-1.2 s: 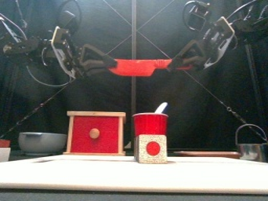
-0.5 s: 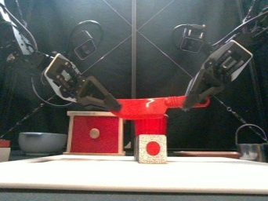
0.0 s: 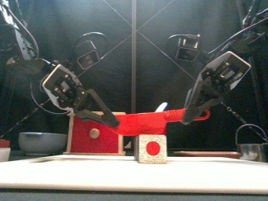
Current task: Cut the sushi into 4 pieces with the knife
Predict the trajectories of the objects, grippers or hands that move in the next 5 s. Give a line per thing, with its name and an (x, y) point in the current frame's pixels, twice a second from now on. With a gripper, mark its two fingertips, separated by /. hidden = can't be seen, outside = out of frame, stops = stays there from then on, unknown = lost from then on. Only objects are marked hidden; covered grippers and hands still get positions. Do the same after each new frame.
red plastic knife: (154, 122) (157, 125) (160, 146) (157, 138) (157, 125) (158, 121) (161, 131) (163, 145) (164, 146) (164, 118) (170, 106)
toy sushi roll: (151, 149) (152, 149) (155, 149) (155, 149) (155, 149) (155, 149) (158, 150) (161, 150) stops
robot's left gripper: (107, 114)/(107, 114) (107, 123)/(107, 122) (108, 139)/(107, 139) (112, 133)/(112, 133) (111, 106)/(111, 106) (109, 112)/(109, 111) (108, 117)/(108, 117) (108, 136)/(108, 135) (111, 137)/(111, 137) (118, 110)/(118, 110) (117, 97)/(117, 97)
robot's right gripper: (185, 109)/(184, 110) (187, 119)/(187, 119) (190, 135)/(190, 136) (184, 132)/(184, 133) (186, 107)/(186, 108) (190, 114)/(189, 114) (191, 119)/(191, 119) (196, 135)/(195, 135) (195, 137)/(194, 137) (195, 103)/(194, 103) (211, 87)/(210, 88)

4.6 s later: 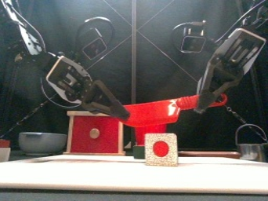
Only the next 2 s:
red plastic knife: (165, 110) (171, 105) (177, 113) (182, 125) (178, 147)
robot's left gripper: (119, 103)/(118, 103) (117, 99)/(117, 98) (121, 107)/(120, 106) (119, 117)/(118, 117) (114, 137)/(114, 137)
robot's right gripper: (199, 95)/(198, 96) (213, 89)/(212, 90) (223, 108)/(222, 109) (228, 121)/(227, 121) (225, 137)/(224, 137)

